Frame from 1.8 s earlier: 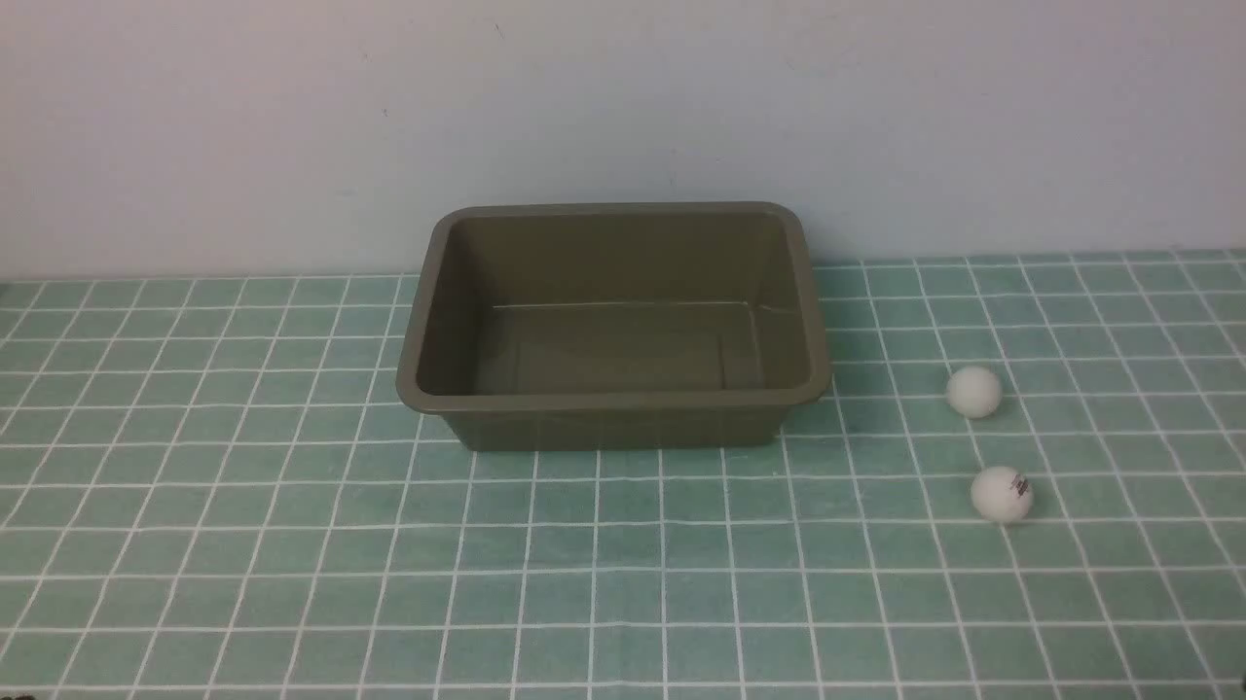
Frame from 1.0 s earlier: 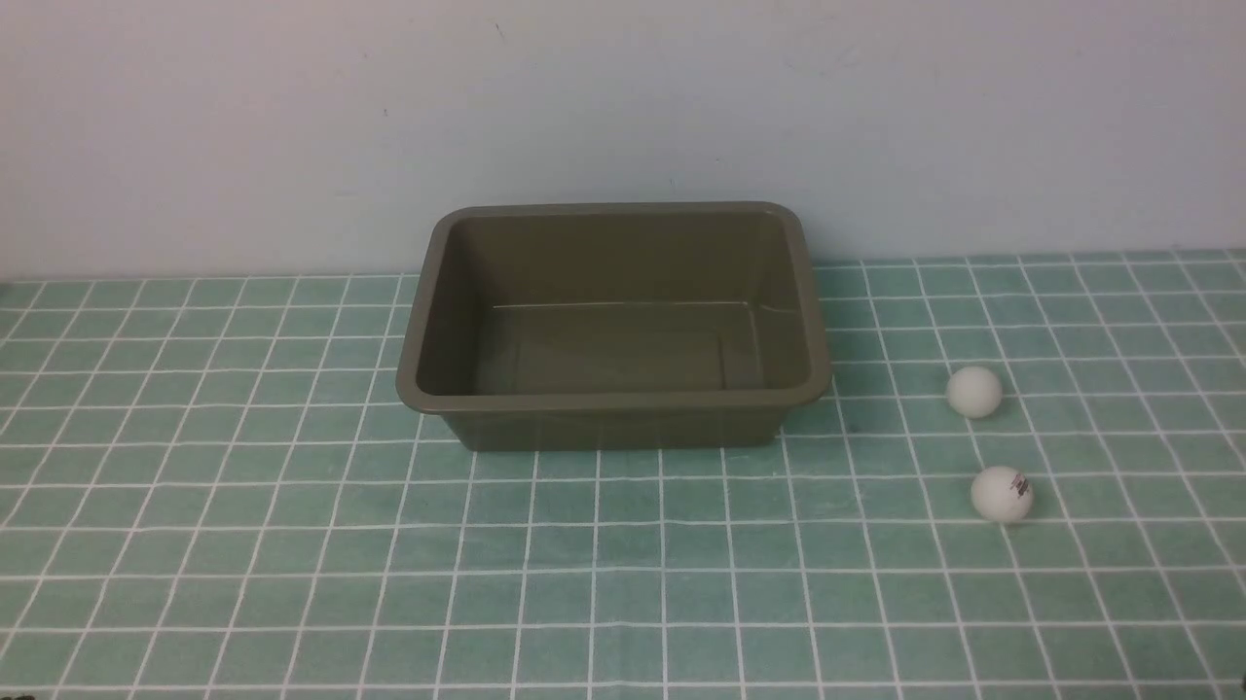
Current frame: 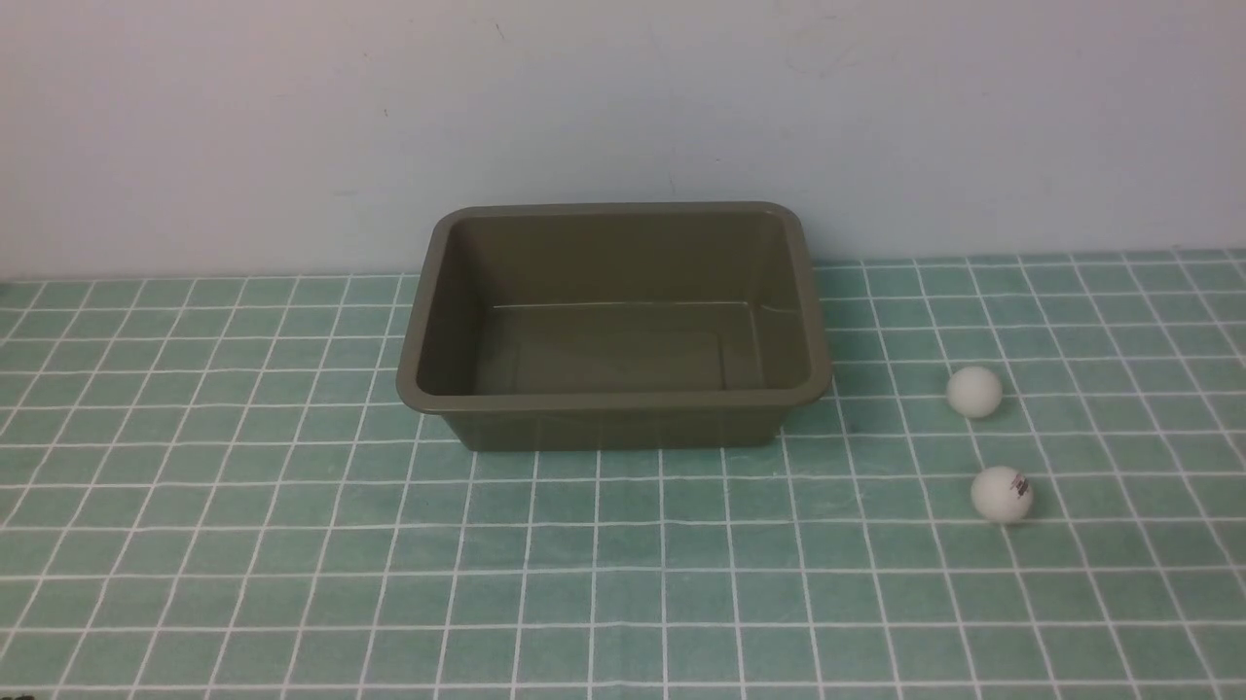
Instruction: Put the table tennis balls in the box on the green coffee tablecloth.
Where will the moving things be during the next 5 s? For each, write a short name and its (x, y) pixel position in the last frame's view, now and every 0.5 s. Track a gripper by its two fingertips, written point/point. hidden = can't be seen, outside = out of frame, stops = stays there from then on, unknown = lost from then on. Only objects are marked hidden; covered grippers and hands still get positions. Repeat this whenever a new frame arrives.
robot's right gripper: outside outside outside (1106, 252)/(1115, 250) outside outside (1076, 351)/(1105, 348) (1009, 390)/(1068, 380) (966, 423)/(1024, 409) (985, 458)/(1045, 445) (979, 474)/(1038, 462)

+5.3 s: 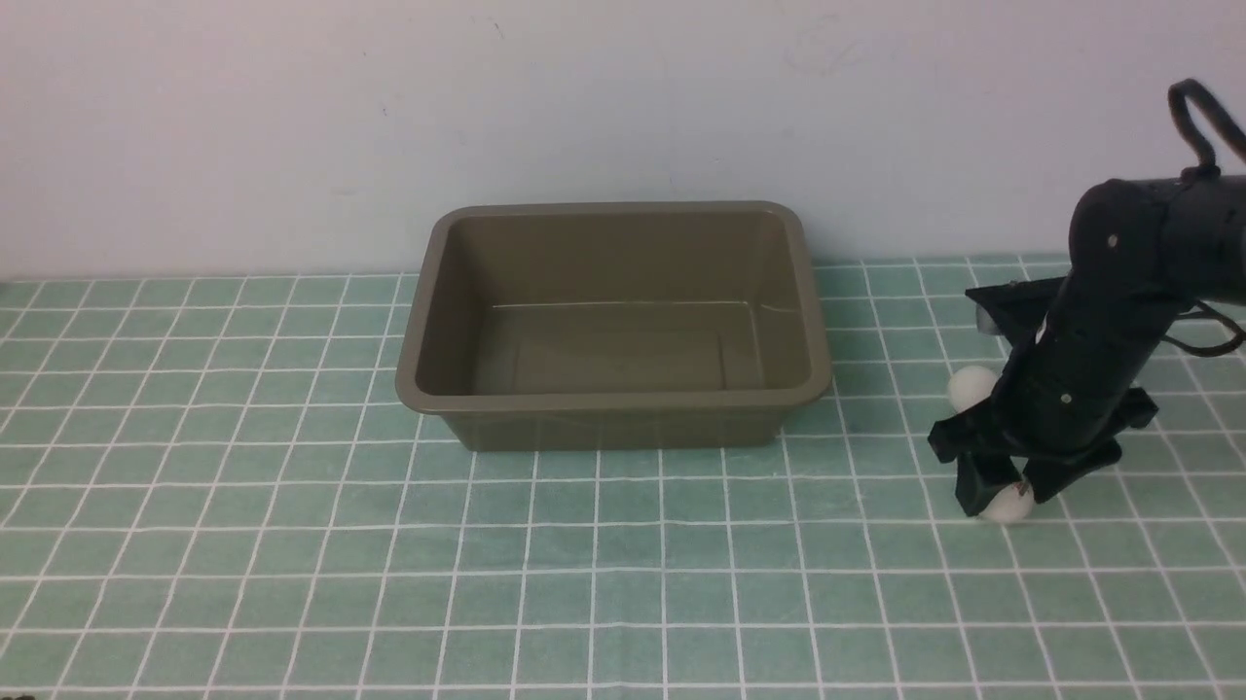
white table tennis ball with logo: (1005, 496) (1003, 480) (901, 278) (755, 312) (720, 322) (695, 371) (660, 346) (631, 323) (626, 329) (634, 344) (644, 352)
robot's right gripper: (977, 500)/(1034, 489) (981, 497)/(1030, 486) (861, 266)/(910, 259) (706, 306)/(750, 296) (699, 334)/(740, 322) (692, 323)/(737, 310) (806, 179)/(860, 163) (1002, 253)/(1062, 245) (960, 345)/(1014, 339) (942, 383)/(993, 379) (941, 393)/(987, 390)

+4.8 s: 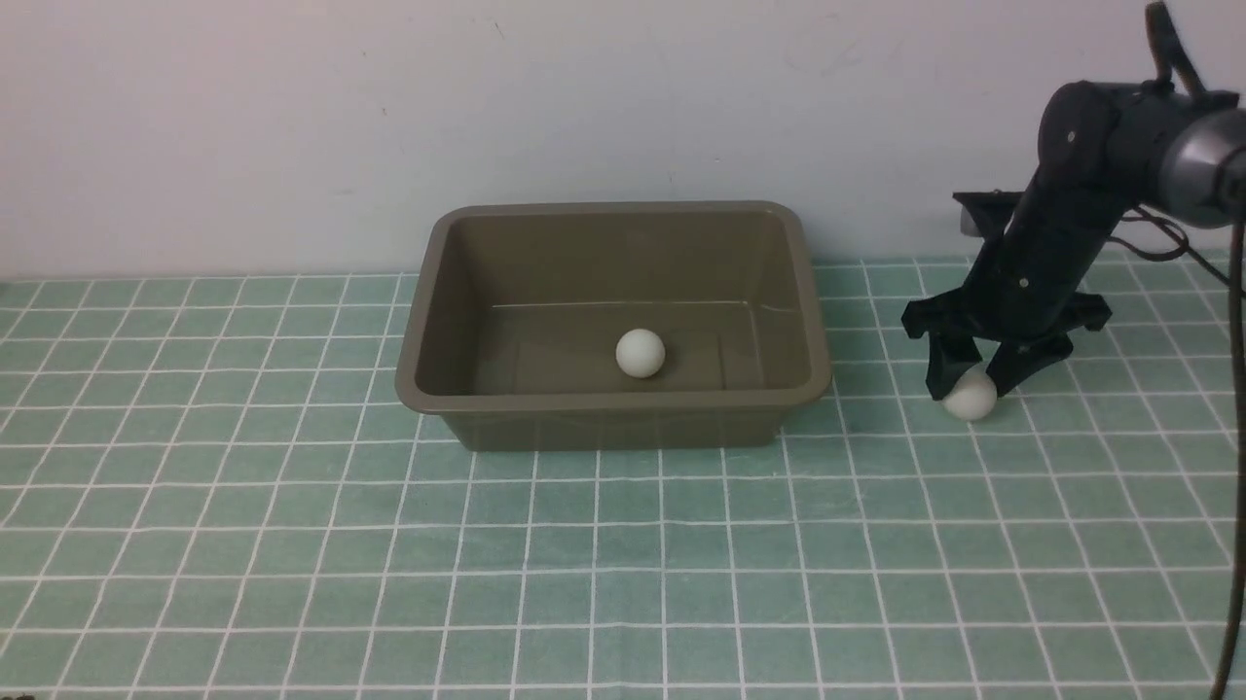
white table tennis ball with logo: (641, 352) (648, 352) (648, 352) (648, 352) (648, 352) (614, 330) (571, 308) (561, 303) (579, 309) (597, 308) (600, 309)
plain white table tennis ball: (970, 393) (964, 389) (855, 194) (715, 260) (688, 312) (719, 390) (745, 410) stops
robot's right gripper: (940, 393)/(988, 390) (921, 350)/(967, 349) (722, 181)/(764, 184) (659, 319)/(700, 309) (661, 327)/(704, 314) (656, 325)/(705, 311) (763, 91)/(820, 86) outside outside outside outside

